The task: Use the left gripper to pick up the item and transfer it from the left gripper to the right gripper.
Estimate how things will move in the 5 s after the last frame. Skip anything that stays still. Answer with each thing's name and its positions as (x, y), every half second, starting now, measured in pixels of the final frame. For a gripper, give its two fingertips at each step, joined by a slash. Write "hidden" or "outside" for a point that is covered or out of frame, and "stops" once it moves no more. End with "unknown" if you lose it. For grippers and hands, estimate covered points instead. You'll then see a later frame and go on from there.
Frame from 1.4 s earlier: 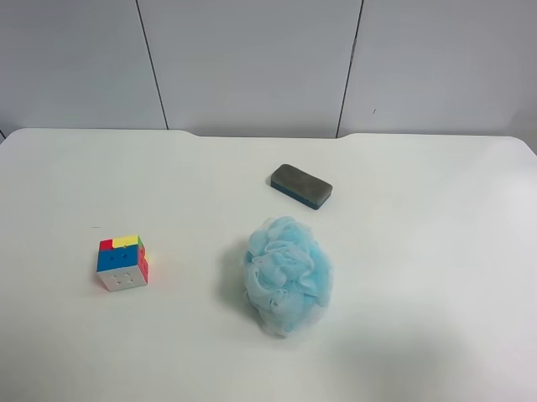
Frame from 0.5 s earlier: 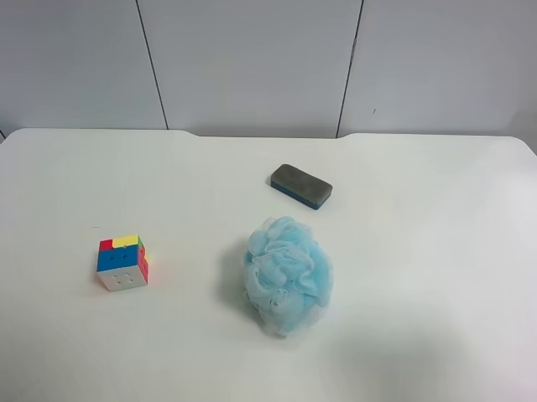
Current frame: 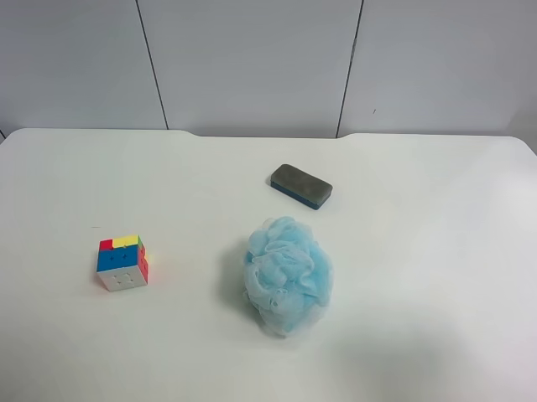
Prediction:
multicolored puzzle cube: (122, 263) (122, 263) (122, 263) (122, 263) (122, 263) (122, 263) (122, 263) (122, 263) (122, 244) (140, 214) (187, 234)
left gripper: outside outside outside (39, 238)/(127, 231) (69, 249)/(148, 243) (82, 256)/(156, 249) (89, 272)/(158, 265) (99, 268)/(146, 265) (97, 250)/(146, 247) (122, 212)/(161, 220) (172, 224)/(199, 245)

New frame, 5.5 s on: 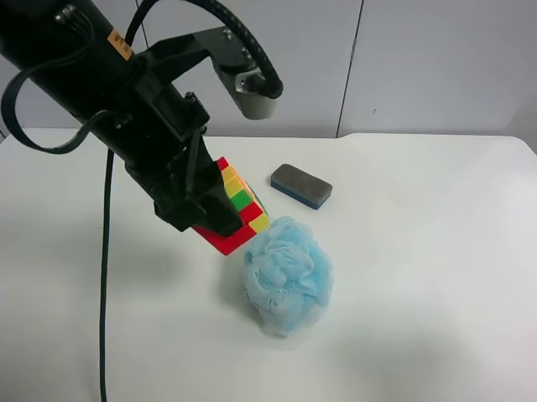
multicolored puzzle cube: (228, 207) (229, 203) (233, 191) (239, 182) (243, 175) (242, 177) (238, 182) (237, 184) (235, 187) stops
left gripper: (216, 191)/(237, 230) (218, 183)/(234, 229) (226, 169)/(238, 219) (233, 159)/(244, 207) (237, 152)/(248, 199) (236, 153)/(247, 202) (234, 156)/(243, 207) (233, 158)/(242, 209) (231, 160)/(240, 212) (229, 162)/(238, 214) (232, 151)/(242, 216)
right gripper: outside outside outside outside (339, 146)/(388, 185) (281, 130)/(317, 189) (261, 135)/(297, 197) (239, 144)/(278, 201) (224, 150)/(262, 201) (218, 159)/(248, 196) (222, 166)/(241, 189)

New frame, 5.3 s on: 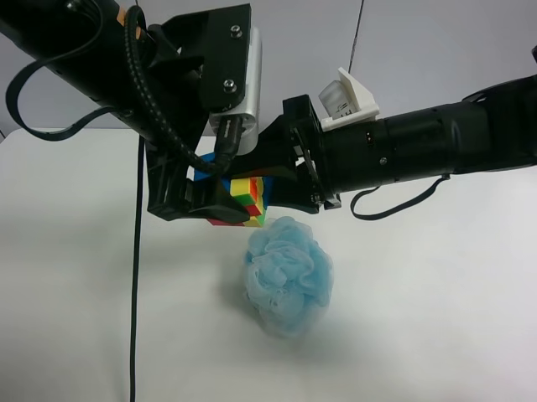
multicolored puzzle cube: (232, 186) (232, 186) (232, 186) (232, 186) (232, 186) (232, 186) (231, 180) (277, 180) (324, 195) (369, 214) (395, 226)
left gripper: (237, 136)/(248, 219) (216, 122)/(218, 222) (152, 115)/(143, 226) outside outside outside outside outside outside outside outside
right gripper: (222, 166)/(241, 189) (222, 166)/(241, 189) (222, 166)/(241, 189) (222, 166)/(241, 189) (222, 166)/(241, 189) (222, 166)/(241, 189) (220, 161)/(241, 184) (261, 169)/(289, 179) (307, 190)/(339, 191) (352, 214)/(385, 207) (378, 229)/(412, 218)

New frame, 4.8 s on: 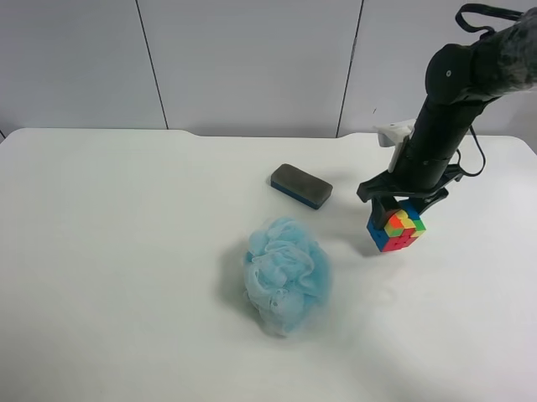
multicolored puzzle cube: (396, 225) (393, 229) (388, 236) stops
right gripper: (378, 228)/(413, 217) (373, 230)/(414, 219) (377, 223)/(438, 210) (429, 181)/(506, 166) (496, 254)/(533, 262) outside outside outside outside outside outside

